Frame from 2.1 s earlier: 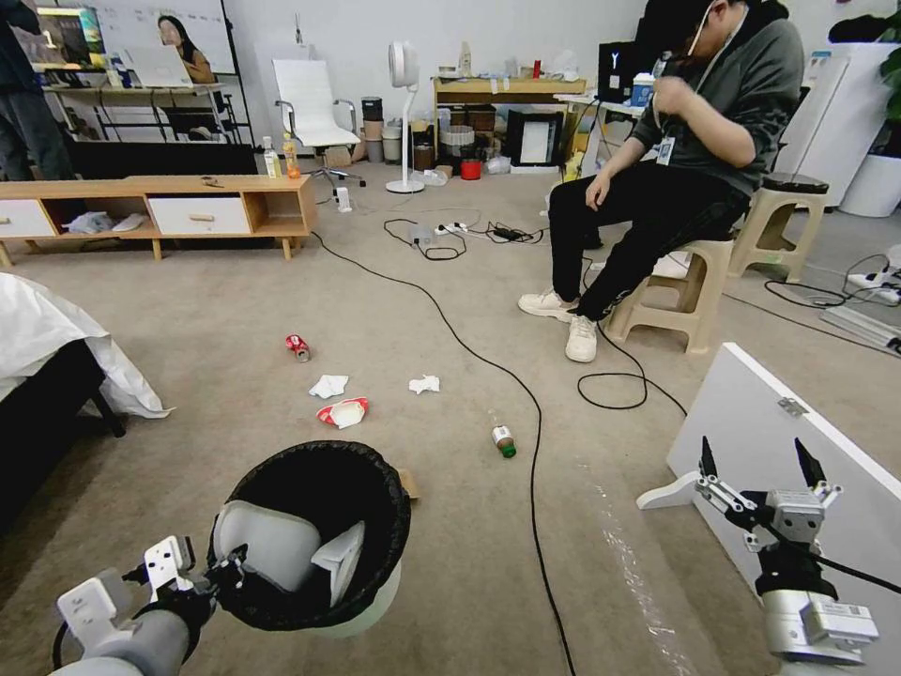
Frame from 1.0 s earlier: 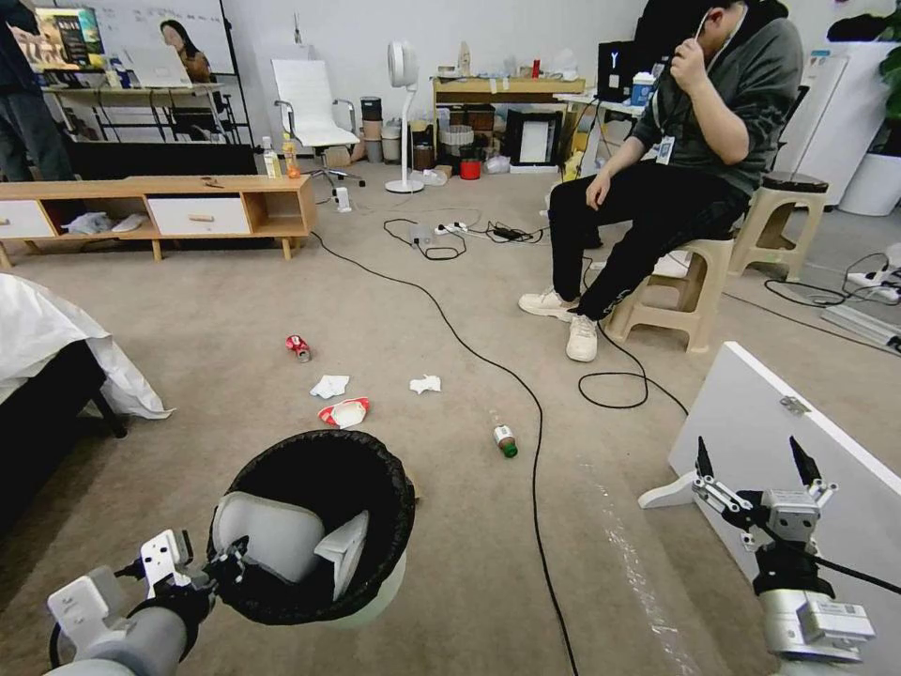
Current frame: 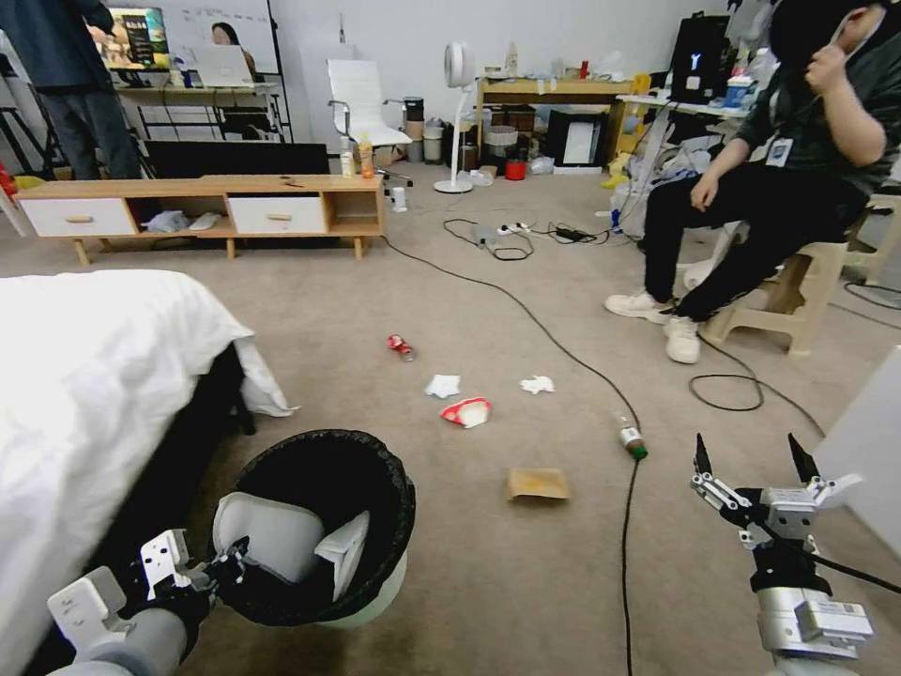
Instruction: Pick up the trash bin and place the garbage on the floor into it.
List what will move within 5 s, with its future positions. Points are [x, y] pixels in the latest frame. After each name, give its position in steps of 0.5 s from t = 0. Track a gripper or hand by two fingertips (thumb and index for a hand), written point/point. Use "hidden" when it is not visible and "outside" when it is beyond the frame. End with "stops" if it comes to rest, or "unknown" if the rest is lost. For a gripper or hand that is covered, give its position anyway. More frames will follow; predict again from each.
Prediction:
trash bin with black liner: [314, 528] [315, 530] [317, 530] [316, 527] [315, 528] [315, 526] [318, 528] [323, 531] [332, 539] [331, 543] [330, 548]
brown paper bag: [538, 484] [555, 486] [555, 486] [555, 486] [561, 508] [588, 594] [591, 606] stops
clear plastic bottle with green cap: [631, 437] [619, 431] [619, 431] [622, 432] [630, 449] [665, 512] [669, 522] stops
long black cable: [608, 380] [611, 386] [611, 386] [611, 386] [613, 395] [597, 404] [590, 404] [590, 404] [596, 405] [625, 408] [654, 411]
hand on the left: [707, 206]/[698, 211] [721, 206]/[712, 213] [721, 206]/[712, 213] [721, 206]/[712, 213] [732, 210]/[722, 218] [774, 227]/[763, 237] [780, 257]/[768, 267] [731, 375]/[719, 386] [661, 435]/[649, 450] [688, 435]/[684, 452] [715, 435]/[719, 454]
hand on the right: [832, 47]/[818, 51] [862, 41]/[847, 45] [876, 23]/[863, 31] [880, 23]/[868, 31] outside outside outside [769, 279]/[772, 294] [799, 289]/[796, 303] [801, 292]/[801, 306] [804, 294]/[805, 309]
robot's left gripper: [241, 545]/[244, 543] [240, 547]/[243, 545] [243, 546]/[246, 544] [242, 545]/[246, 543] [242, 544]/[245, 542] [242, 544]/[246, 542] [243, 545]/[246, 543] [249, 544]/[253, 542] [260, 551]/[263, 549] [263, 556]/[266, 554] [261, 560]/[264, 558]
robot's right gripper: [789, 442]/[700, 441] [786, 442]/[697, 442] [786, 442]/[698, 442] [787, 444]/[699, 442] [790, 443]/[700, 441] [788, 441]/[699, 439] [784, 449]/[697, 448] [652, 561]/[608, 601] [612, 628]/outside [599, 593]/[585, 651] [589, 577]/[572, 629]

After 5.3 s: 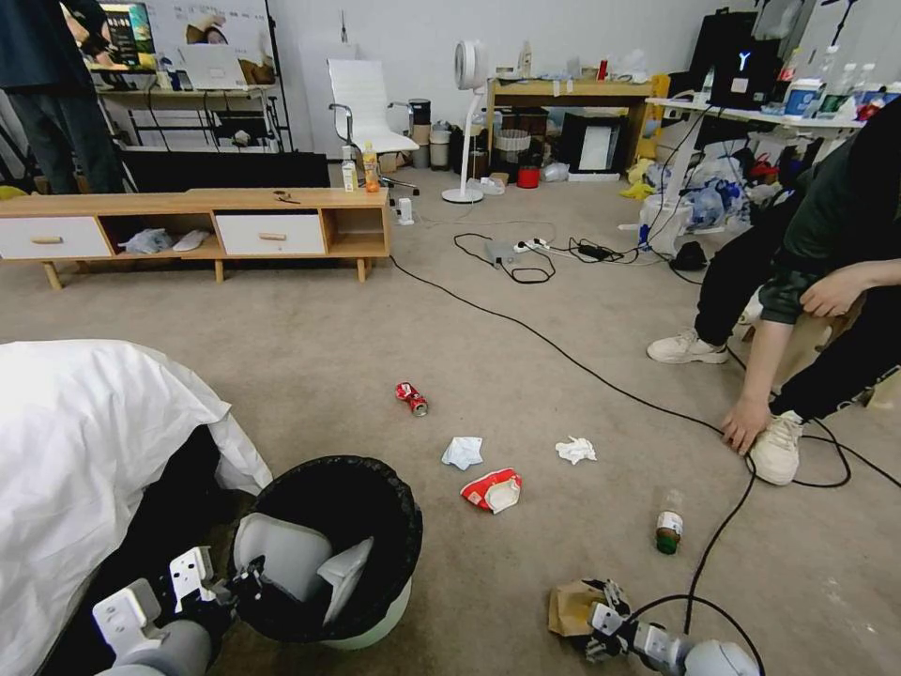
trash bin with black liner: [329, 551] [329, 551] [331, 550] [336, 547] [342, 544] [377, 548] [414, 548] [450, 545] [461, 546] stops
brown paper bag: [587, 607] [584, 609] [584, 598] [599, 540] [614, 482] [562, 428] [514, 431] [477, 476] [465, 492] [473, 484] [450, 552]
hand on the left: [731, 435]/[741, 455] [748, 380]/[744, 392] [769, 327]/[754, 333] [805, 277]/[792, 285] [842, 228]/[831, 237] [854, 252]/[842, 260] [855, 270]/[842, 278] [849, 279]/[835, 289] [837, 275]/[822, 285] stops
hand on the right: [805, 296]/[808, 311] [788, 293]/[792, 308] [785, 280]/[789, 295] [838, 230]/[842, 243] [891, 180]/[895, 192] [869, 212]/[868, 228] [846, 218]/[843, 234] [827, 218]/[827, 232] [817, 248]/[813, 265] [814, 255]/[808, 273] [814, 255]/[808, 273]
robot's left gripper: [257, 564]/[261, 562] [258, 566]/[261, 564] [258, 562]/[261, 561] [259, 560]/[262, 558] [272, 554]/[275, 552] [309, 549]/[312, 548] [348, 545]/[351, 544] [381, 533]/[384, 533] [399, 535]/[402, 534] stops
robot's right gripper: [587, 584]/[571, 635] [582, 595]/[570, 632] [574, 607]/[571, 614] [585, 574]/[585, 574] [609, 479]/[609, 479] [550, 407]/[550, 407] [506, 420]/[506, 420] [470, 471]/[470, 472] [459, 488]/[459, 489] [479, 473]/[455, 500] [495, 467]/[450, 518]

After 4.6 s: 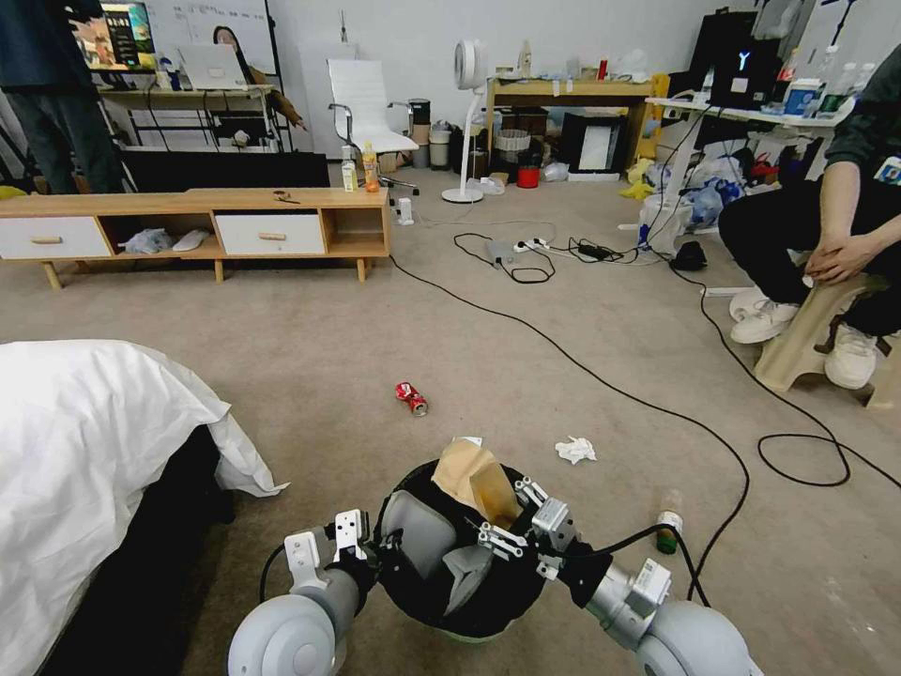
trash bin with black liner: [463, 549] [459, 546] [456, 542] [433, 513] [403, 486] [377, 468] [380, 472] stops
brown paper bag: [476, 482] [449, 552] [442, 545] [420, 517] [391, 492] [364, 476] [366, 479] stops
clear plastic bottle with green cap: [669, 522] [669, 522] [669, 522] [669, 522] [669, 522] hidden hidden [641, 522] [645, 524] [636, 524] [627, 524]
long black cable: [667, 411] [667, 411] [667, 411] [667, 411] [667, 411] [667, 411] [667, 411] [641, 407] [711, 361] [723, 328] [735, 295]
hand on the left: [833, 273]/[818, 283] [833, 273]/[818, 283] [833, 273]/[818, 283] [833, 271]/[819, 281] [840, 279]/[824, 288] [819, 327]/[805, 338] [762, 401]/[745, 415] [711, 422]/[695, 431] [773, 369]/[759, 380] [790, 328]/[774, 339] [807, 287]/[790, 297]
hand on the right: [814, 255]/[808, 273] [814, 255]/[808, 273] [814, 255]/[808, 273] [814, 252]/[809, 270] [826, 251]/[822, 268] [839, 254]/[835, 270] [843, 272]/[836, 290] [825, 273]/[819, 292] [833, 269]/[826, 287] [840, 256]/[832, 274] [846, 243]/[837, 262]
robot's left gripper: [396, 535]/[399, 535] [391, 533]/[394, 532] [389, 534]/[392, 534] [368, 512]/[371, 511] [329, 485]/[332, 484] [305, 473]/[308, 472] [308, 476]/[311, 475] stops
robot's right gripper: [483, 470]/[455, 502] [496, 472]/[451, 525] [508, 469]/[464, 522] [636, 385]/[569, 405] [676, 431]/[608, 435] [659, 466]/[597, 466] stops

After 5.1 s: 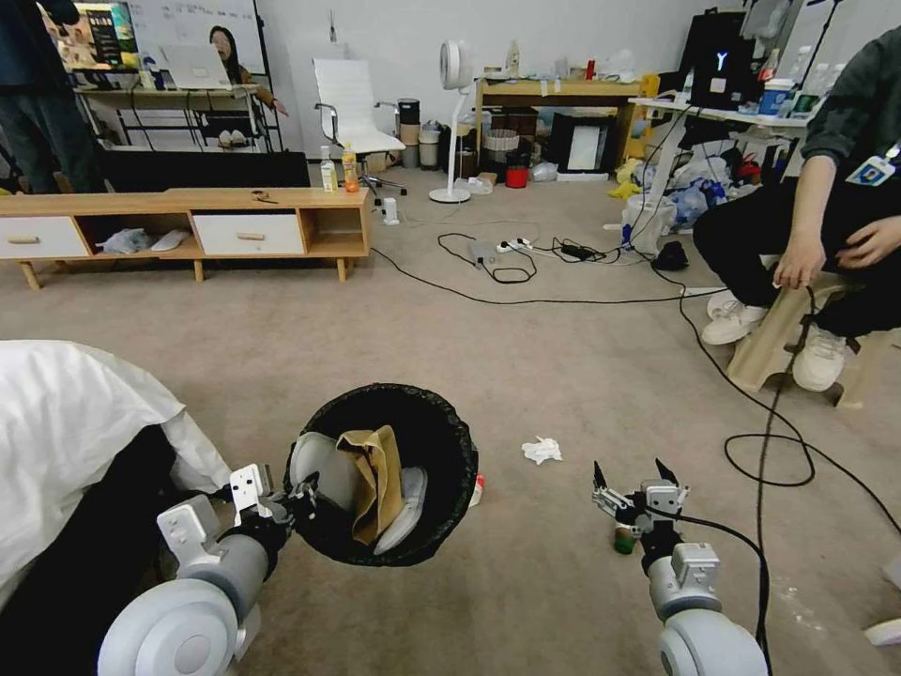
clear plastic bottle with green cap: [625, 524] [618, 524] [611, 524] [611, 524] [617, 537] [624, 555] stops
hand on the left: [811, 279]/[793, 289] [808, 281]/[793, 290] [781, 279]/[768, 287] [793, 277]/[778, 286] [791, 282]/[777, 290] [795, 287]/[782, 295] stops
hand on the right: [847, 241]/[838, 259] [819, 269]/[810, 285] [811, 273]/[802, 287] [805, 265]/[801, 281] [812, 273]/[802, 286] [820, 280]/[808, 291] [829, 283]/[818, 295] stops
robot's right gripper: [658, 466]/[596, 467] [658, 468]/[596, 469] [657, 467]/[595, 468] [662, 467]/[600, 468] [660, 465]/[598, 467] [658, 464]/[596, 466] [677, 480]/[613, 477] [727, 571]/[664, 547] [692, 566]/[640, 541] [687, 554]/[634, 533] [668, 555]/[620, 534]

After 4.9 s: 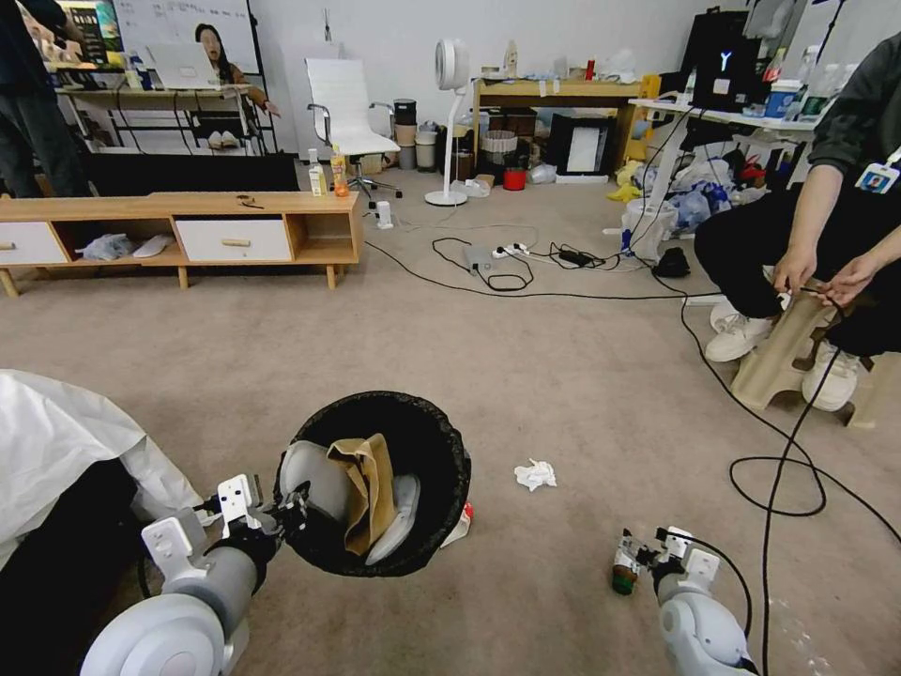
trash bin with black liner: [374, 483] [370, 484] [371, 485] [371, 486] [369, 487] [370, 489] [372, 487] [377, 472] [381, 457] [381, 442] [381, 441]
brown paper bag: [362, 492] [359, 493] [359, 495] [358, 496] [356, 497] [359, 499] [359, 497] [365, 481] [371, 464] [373, 451] [376, 450]
clear plastic bottle with green cap: [626, 561] [626, 561] [628, 560] [632, 555] [641, 537] [656, 414] [556, 330] [469, 324] [397, 328] [392, 381] [422, 462]
long black cable: [743, 292] [743, 292] [756, 299] [766, 303] [766, 301] [766, 299] stops
hand on the right: [832, 284]/[822, 296] [835, 284]/[825, 297] [840, 288]/[834, 302] [846, 290]/[842, 305] stops
robot's left gripper: [302, 488]/[305, 487] [299, 490]/[302, 489] [299, 492]/[302, 491] [300, 492]/[303, 491] [297, 493]/[300, 492] [298, 496]/[301, 494] [300, 492]/[303, 491] [304, 477]/[307, 476] [317, 451]/[320, 450] [316, 438]/[319, 437] [319, 440]/[322, 439]
robot's right gripper: [677, 554]/[627, 533] [655, 568]/[608, 547] [651, 577]/[608, 559] [637, 569]/[617, 561] [647, 553]/[627, 547] [662, 423]/[638, 423] [556, 338]/[533, 355] [479, 295]/[459, 318] [406, 344]/[389, 366] [400, 372]/[383, 392] [419, 388]/[379, 428]

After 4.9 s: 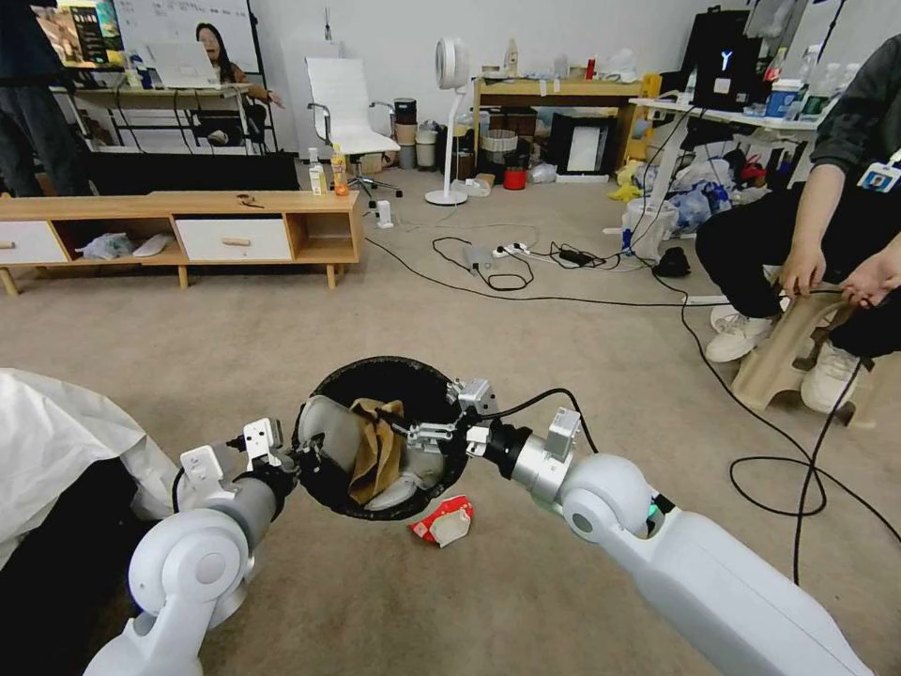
trash bin with black liner: [381, 441] [381, 443] [370, 439] [341, 423] [340, 421] [348, 425] [351, 425] [351, 428] [359, 434] stops
brown paper bag: [376, 451] [378, 449] [368, 442] [343, 426] [342, 423] [350, 427] [353, 427] [353, 430] [360, 435] stops
clear plastic bottle with green cap: [422, 461] [421, 467] [411, 464] [385, 448] [386, 446] [393, 452] [397, 452] [397, 455] [403, 461] stops
long black cable: [760, 297] [758, 293] [757, 290] [755, 290] [753, 293] [763, 300] [774, 323] stops
hand on the left: [809, 289]/[795, 297] [810, 285]/[796, 295] [812, 281]/[797, 292] [816, 277]/[798, 289] [820, 280]/[802, 290] [829, 287]/[814, 296] [873, 306]/[855, 313] [869, 303]/[850, 311] stops
hand on the right: [846, 284]/[843, 300] [846, 284]/[843, 299] [845, 284]/[843, 298] [844, 283]/[841, 296] [842, 284]/[839, 297] [854, 291]/[852, 303] [893, 310]/[897, 321] [883, 306]/[890, 318] stops
robot's left gripper: [318, 439]/[321, 438] [318, 444]/[321, 443] [304, 445]/[307, 444] [267, 429]/[270, 428] [270, 429]/[273, 428] [278, 431]/[281, 430] [280, 433]/[283, 432] [281, 435]/[283, 434] [289, 440]/[291, 438] [289, 444]/[291, 442] [289, 448]/[292, 446]
robot's right gripper: [417, 382]/[380, 419] [417, 396]/[378, 439] [520, 226]/[461, 277] [614, 374]/[552, 382] [608, 450]/[552, 461] [606, 433]/[550, 445] [604, 427]/[547, 438] [598, 423]/[545, 440] [516, 455]/[492, 502] [475, 490]/[467, 544] [463, 503]/[459, 555]

